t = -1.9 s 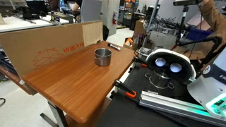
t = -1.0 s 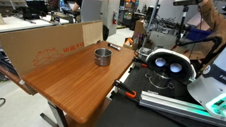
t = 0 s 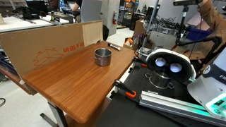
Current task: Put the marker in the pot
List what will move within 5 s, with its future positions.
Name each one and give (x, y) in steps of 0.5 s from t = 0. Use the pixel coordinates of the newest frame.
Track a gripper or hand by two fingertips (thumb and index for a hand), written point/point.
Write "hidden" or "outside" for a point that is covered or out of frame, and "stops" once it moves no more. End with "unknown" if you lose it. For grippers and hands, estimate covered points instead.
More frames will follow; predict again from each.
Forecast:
operator's hand: outside outside (190, 4)/(186, 6) (184, 9)/(180, 11) (183, 19)/(178, 22) (182, 28)/(178, 31) (182, 35)/(178, 39) (184, 40)/(180, 44) (186, 43)/(182, 48) stops
gripper: outside outside outside outside (119, 7)/(112, 3) (115, 17)/(109, 14) (114, 26)/(107, 25) (115, 36)/(109, 36) (118, 41)/(111, 42) (116, 43)/(110, 45) (115, 44)/(110, 46)

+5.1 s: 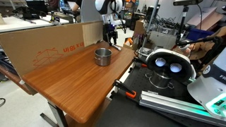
black and white marker: (115, 47) (115, 45) (116, 44) (116, 43) (116, 43) (117, 44) (119, 43) (113, 47) (111, 45) (111, 43) (108, 41)
operator's hand: (186, 44)/(182, 49) (187, 40)/(183, 44) (189, 36)/(183, 39) (190, 32)/(184, 35) (195, 26)/(188, 28) (199, 21)/(192, 22) (200, 16)/(192, 16) (199, 13)/(191, 12) (199, 10)/(192, 10) (200, 7)/(193, 8) (196, 7)/(189, 8)
gripper: (115, 44)/(111, 46) (115, 44)/(114, 45) (115, 44)/(114, 45) (111, 41)/(110, 41) (112, 38)/(111, 38) (111, 42)/(110, 43) (112, 41)/(111, 42) (111, 38)/(111, 39) (110, 37)/(109, 37) (111, 33)/(111, 34) (109, 30)/(109, 30)

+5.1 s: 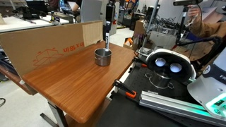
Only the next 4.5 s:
black and white marker: (107, 40) (106, 39) (103, 42) (100, 46) (103, 52) (106, 55) stops
operator's hand: (195, 7)/(188, 8) (190, 12)/(184, 13) (188, 17)/(181, 18) (187, 19)/(180, 20) (187, 19)/(180, 20) (187, 19)/(180, 19) (190, 15)/(183, 16) (193, 14)/(185, 16) (191, 29)/(184, 32) (189, 43)/(184, 47)
gripper: (109, 30)/(108, 30) (108, 29)/(107, 29) (104, 32)/(103, 32) (102, 36)/(101, 36) (103, 34)/(99, 35) (104, 33)/(98, 33) (104, 32)/(98, 32) (104, 27)/(98, 27) (105, 26)/(100, 25) (105, 26)/(100, 25)

